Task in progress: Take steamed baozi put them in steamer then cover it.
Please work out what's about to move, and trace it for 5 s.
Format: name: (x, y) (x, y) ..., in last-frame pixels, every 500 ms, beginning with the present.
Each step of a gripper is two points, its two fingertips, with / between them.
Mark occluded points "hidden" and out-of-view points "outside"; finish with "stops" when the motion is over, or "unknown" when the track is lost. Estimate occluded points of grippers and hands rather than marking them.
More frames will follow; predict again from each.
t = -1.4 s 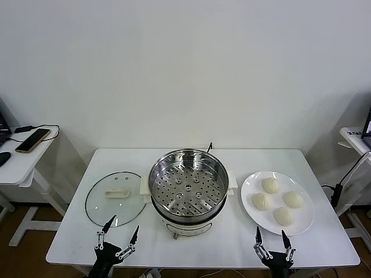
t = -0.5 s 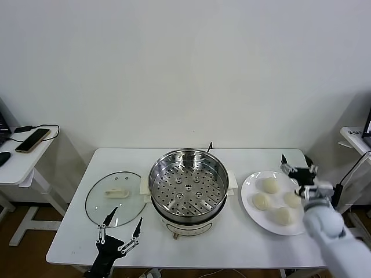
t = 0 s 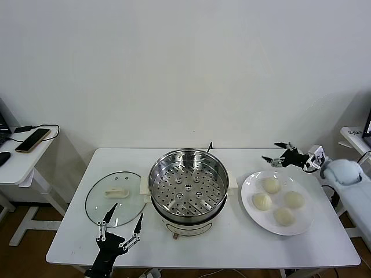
white baozi: (271, 185) (271, 185) (271, 185) (270, 182) (267, 170) (224, 144) (194, 158) (188, 166) stops
robot's left gripper: (116, 203)/(142, 213) (114, 203)/(141, 212) (113, 203)/(140, 212) (113, 203)/(140, 212) (113, 201)/(140, 210) (112, 200)/(140, 209) (110, 199)/(138, 207) (108, 198)/(137, 207) (108, 197)/(137, 206) stops
robot's right gripper: (273, 151)/(265, 166) (275, 169)/(277, 187) (272, 175)/(277, 192) (272, 178)/(278, 192) (257, 154)/(265, 168) (209, 140)/(224, 150) (185, 157)/(202, 162) (181, 165)/(198, 168) (184, 157)/(205, 164) (235, 145)/(248, 163) (262, 175)/(270, 193)

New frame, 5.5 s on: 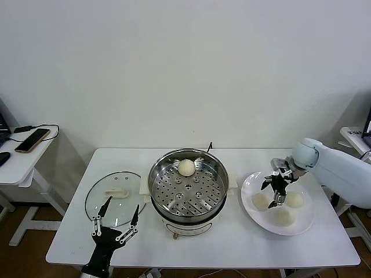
white baozi: (261, 201) (261, 201) (263, 189) (226, 163) (188, 169) (172, 183) (168, 186) stops
robot's right gripper: (264, 190)/(270, 209) (261, 193)/(266, 209) (258, 176)/(265, 191) (214, 153)/(223, 168) (180, 167)/(188, 182) (167, 178)/(175, 193) (170, 172)/(180, 191) (227, 152)/(239, 171) (283, 180)/(295, 199) (287, 201)/(298, 221) (286, 207)/(296, 226)

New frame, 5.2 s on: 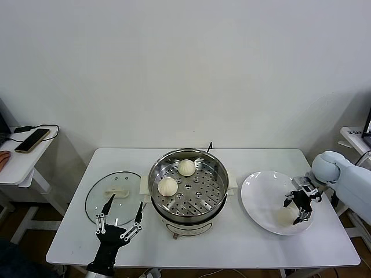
white baozi: (286, 216) (264, 186) (228, 173) (201, 186) (195, 201) (194, 204) stops
white baozi: (294, 199) (294, 199) (294, 199) (294, 199) (294, 199) (294, 199) (294, 199) (294, 199) (294, 199) (294, 198) (288, 194)
robot's right gripper: (287, 206)/(297, 223) (263, 172)/(275, 187) (213, 158)/(231, 169) (192, 184)/(212, 186) (186, 201)/(205, 200) (183, 195)/(207, 195) (230, 149)/(251, 162) (287, 167)/(300, 185) (297, 188)/(306, 207) (294, 191)/(301, 209) (292, 181)/(298, 196)

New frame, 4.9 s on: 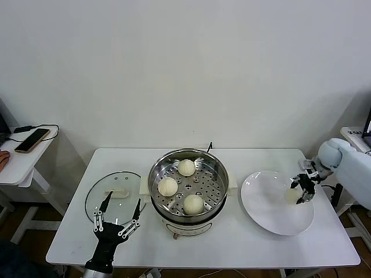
white baozi: (293, 196) (265, 189) (236, 183) (208, 177) (209, 180) stops
robot's left gripper: (110, 192)/(139, 199) (113, 190)/(142, 198) (114, 191)/(143, 198) (111, 190)/(140, 198) (110, 190)/(139, 197) (110, 189)/(139, 196) (101, 179)/(131, 187) (98, 169)/(125, 178) (102, 177)/(115, 190) (105, 189)/(111, 202) (107, 184)/(112, 197)
robot's right gripper: (294, 187)/(300, 202) (260, 153)/(269, 167) (215, 160)/(225, 174) (206, 171)/(216, 184) (207, 172)/(218, 186) (203, 170)/(216, 187) (176, 131)/(180, 155) (234, 86)/(213, 102) (295, 132)/(269, 133) (299, 171)/(274, 167) (304, 187)/(278, 183)

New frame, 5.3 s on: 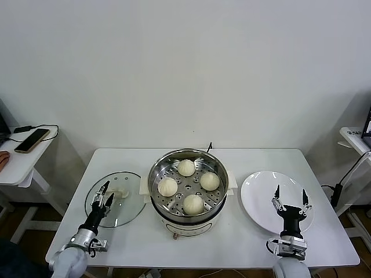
glass lid with white handle: (116, 199) (116, 199) (116, 198) (114, 195) (117, 179) (133, 168) (167, 173) (183, 178) (189, 181) stops
robot's left gripper: (109, 181)/(114, 193) (111, 176)/(115, 188) (113, 175)/(116, 183) (114, 177)/(115, 179) (101, 160)/(103, 162) (125, 142)/(126, 144) (161, 147)/(162, 149) (180, 153)/(181, 155) (188, 156)/(188, 159) stops
robot's right gripper: (306, 190)/(280, 185) (305, 192)/(279, 187) (303, 192)/(278, 187) (302, 191)/(276, 186) (301, 189)/(276, 184) (299, 187)/(274, 183) (297, 187)/(273, 183) stops

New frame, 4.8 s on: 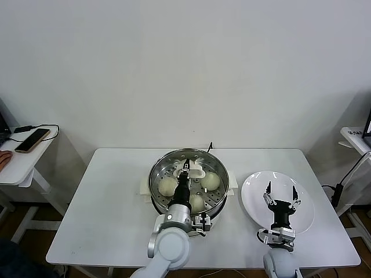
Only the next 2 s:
robot's left gripper: (189, 158)/(189, 160) (189, 153)/(189, 164) (187, 154)/(189, 172) (152, 142)/(166, 160) (122, 151)/(144, 162)
robot's right gripper: (295, 186)/(271, 182) (295, 186)/(271, 182) (295, 185)/(271, 181) (289, 186)/(265, 183) (286, 193)/(263, 190)

